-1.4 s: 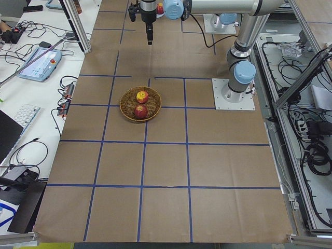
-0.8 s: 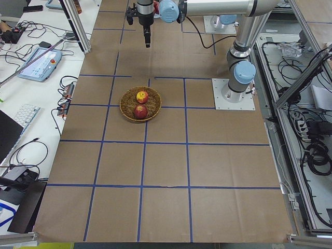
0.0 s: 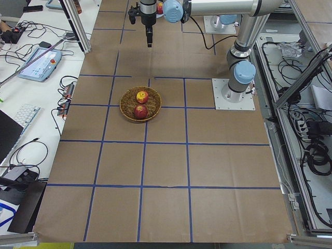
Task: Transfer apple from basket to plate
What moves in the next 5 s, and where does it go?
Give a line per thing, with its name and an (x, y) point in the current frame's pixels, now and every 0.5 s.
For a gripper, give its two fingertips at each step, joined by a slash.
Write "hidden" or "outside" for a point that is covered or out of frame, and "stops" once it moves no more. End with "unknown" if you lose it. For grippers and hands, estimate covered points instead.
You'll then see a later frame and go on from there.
red and yellow apple: (142, 97) (142, 97) (142, 97) (142, 97) (142, 97) (142, 97) (142, 87) (141, 77) (143, 65) (145, 53) (147, 48)
robot's left gripper: (150, 47)/(149, 37) (149, 52)/(148, 41) (143, 76)/(145, 65) (135, 92)/(138, 82) (137, 102)/(140, 91) (140, 103)/(143, 92) (139, 100)/(140, 94) (140, 80)/(140, 74) (145, 58)/(144, 53) (145, 51)/(145, 47) (147, 52)/(147, 48)

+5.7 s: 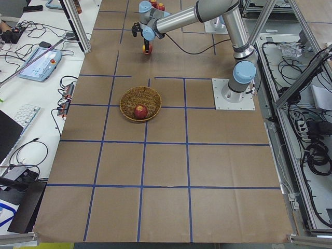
robot's left gripper: (147, 52)/(147, 46) (145, 48)/(145, 39) (142, 46)/(143, 37) (146, 41)/(148, 32) (147, 39)/(149, 30) (150, 41)/(151, 32) (152, 45)/(153, 36) (153, 42)/(154, 32) (154, 41)/(156, 31) (156, 40)/(158, 30) (158, 41)/(159, 30)
robot's right gripper: outside outside outside outside (146, 13)/(148, 4) (144, 29)/(145, 21) (144, 41)/(145, 33) (147, 50)/(147, 42) (148, 53)/(149, 45) (146, 51)/(146, 46) (142, 35)/(142, 31)

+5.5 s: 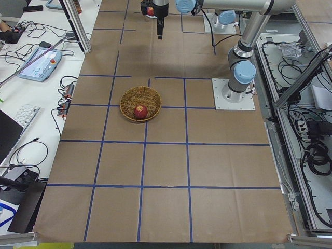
robot's left gripper: (160, 39)/(162, 29) (161, 40)/(162, 30) (161, 45)/(162, 34) stops
robot's right gripper: (147, 4)/(147, 0) outside outside (154, 2)/outside (156, 3)/outside outside outside outside outside outside outside

